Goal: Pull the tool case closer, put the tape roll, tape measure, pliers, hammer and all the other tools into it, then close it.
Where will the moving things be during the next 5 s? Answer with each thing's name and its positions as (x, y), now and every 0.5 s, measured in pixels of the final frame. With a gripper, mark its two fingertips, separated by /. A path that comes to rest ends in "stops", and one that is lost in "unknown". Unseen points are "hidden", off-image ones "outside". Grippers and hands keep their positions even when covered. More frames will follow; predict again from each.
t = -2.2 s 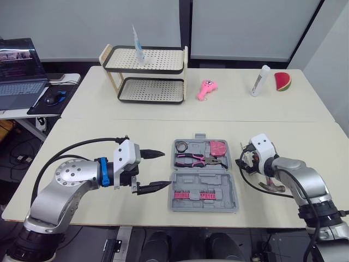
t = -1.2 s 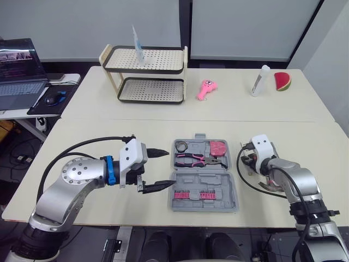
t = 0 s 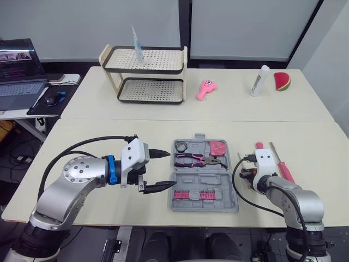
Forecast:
clear tester screwdriver: (244, 171) (243, 171) (243, 171) (244, 171) (244, 171) (244, 171) (244, 171) (243, 170) (248, 176) (254, 183) (250, 175)
left gripper: (171, 154)/(177, 182) (170, 155)/(176, 183) (169, 155)/(175, 183) (172, 156)/(178, 184) (179, 159)/(184, 190) (186, 163)/(189, 195) (185, 162)/(189, 195) (184, 162)/(188, 195) (184, 160)/(188, 192) (184, 157)/(189, 188) (186, 156)/(190, 188)
right gripper: (239, 175)/(242, 170) (245, 170)/(247, 158) (249, 165)/(253, 151) (242, 159)/(260, 164) (239, 161)/(257, 165) (237, 163)/(254, 165) (237, 168)/(251, 169) (238, 169)/(246, 169) (244, 176)/(249, 174) (252, 186)/(255, 181) (249, 176)/(251, 172)

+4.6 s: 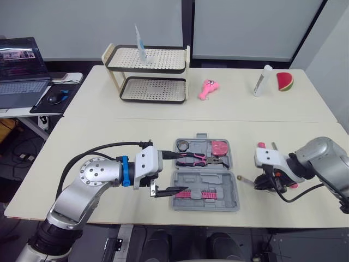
clear tester screwdriver: (255, 185) (249, 172) (246, 165) (245, 165) (245, 165) (245, 163) (246, 153) (243, 147) (227, 158) (210, 169) (197, 178)
left gripper: (184, 156)/(189, 188) (186, 156)/(190, 187) (187, 155)/(191, 187) (187, 155)/(190, 186) (186, 154)/(189, 185) (183, 153)/(186, 184) (176, 153)/(180, 183) (169, 154)/(174, 184) (163, 160)/(167, 190) (157, 166)/(159, 196) (153, 171)/(154, 201)
right gripper: (254, 188)/(256, 183) (248, 173)/(250, 169) (243, 163)/(245, 159) (241, 161)/(246, 157) (241, 165)/(250, 160) (241, 166)/(252, 161) (242, 155)/(249, 151) (240, 148)/(244, 146) (224, 159)/(227, 157) (208, 171)/(210, 168) (196, 179)/(196, 176)

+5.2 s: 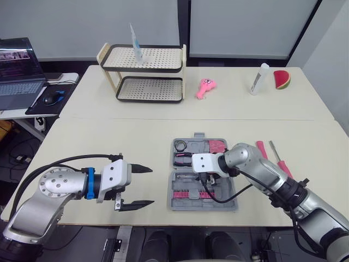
left gripper: (153, 171)/(154, 201) (155, 170)/(156, 201) (155, 170)/(158, 200) (148, 167)/(153, 195) (140, 164)/(148, 190) (133, 161)/(143, 185) (112, 174)/(127, 190) (101, 181)/(119, 193) (131, 165)/(142, 189) (158, 161)/(162, 192) (167, 158)/(169, 190)
right gripper: (195, 179)/(196, 176) (194, 177)/(195, 171) (195, 175)/(196, 171) (203, 165)/(204, 162) (210, 156)/(212, 153) (218, 146)/(221, 144) (271, 171)/(281, 167) (307, 189)/(325, 183) (279, 185)/(298, 172) (266, 175)/(283, 165) (262, 174)/(277, 166)

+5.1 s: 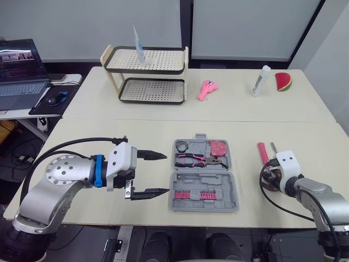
pink-handled hammer: (269, 169) (267, 169) (253, 156) (220, 180) (203, 183) (202, 185) stops
left gripper: (167, 157)/(170, 189) (165, 157)/(168, 188) (151, 157)/(156, 186) (140, 175)/(142, 206) (141, 177)/(142, 209) (143, 175)/(144, 207) (143, 175)/(145, 207) (144, 175)/(145, 207) (144, 175)/(146, 207) (125, 166)/(135, 190) (104, 163)/(122, 178)
right gripper: (262, 175)/(276, 167) (263, 177)/(269, 172) (253, 163)/(257, 159) (225, 181)/(226, 176) (209, 183)/(209, 179) (208, 186)/(208, 181) (207, 186)/(208, 182) (207, 186)/(208, 182) (206, 186)/(207, 183) (237, 164)/(239, 162) (280, 153)/(283, 151)

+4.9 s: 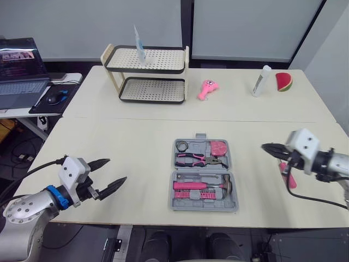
pink-handled screwdriver: (284, 166) (284, 166) (284, 166) (284, 166) (284, 166) (284, 166) (274, 171) (265, 176) (257, 180) stops
left gripper: (110, 159)/(127, 177) (89, 180)/(110, 188) (104, 177)/(123, 191) (139, 159)/(151, 185) (168, 154)/(174, 186) (170, 157)/(174, 189) (168, 160)/(173, 192) (166, 162)/(171, 194) (165, 164)/(169, 196) (164, 166)/(168, 198) (162, 168)/(167, 200)
right gripper: (261, 146)/(264, 145) (306, 184)/(317, 180) (303, 191)/(318, 182) (288, 176)/(305, 163) (277, 167)/(291, 154) (275, 164)/(286, 160) (267, 169)/(275, 165) (259, 174)/(264, 170) (251, 177)/(256, 174) (251, 172)/(264, 163) (251, 164)/(269, 166)

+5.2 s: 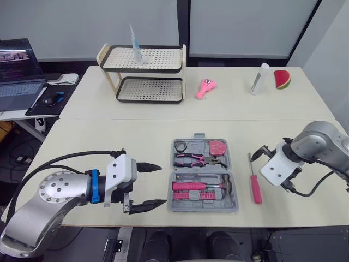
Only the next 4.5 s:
pink-handled screwdriver: (255, 179) (255, 180) (255, 180) (255, 180) (269, 185) (283, 191) (275, 183) (268, 176) stops
left gripper: (162, 169)/(167, 200) (173, 174)/(177, 208) (176, 174)/(180, 209) (174, 172)/(179, 206) (178, 171)/(182, 204) (182, 169)/(185, 203) (183, 167)/(186, 201) (184, 165)/(187, 199) (184, 163)/(187, 197) (184, 161)/(188, 195)
right gripper: (251, 161)/(268, 172) (250, 175)/(270, 179) (248, 176)/(267, 178) (248, 179)/(258, 179) (264, 185)/(271, 183) (279, 191)/(284, 186) (268, 182)/(277, 174) (257, 173)/(271, 162) (257, 172)/(271, 163) (260, 172)/(272, 166)

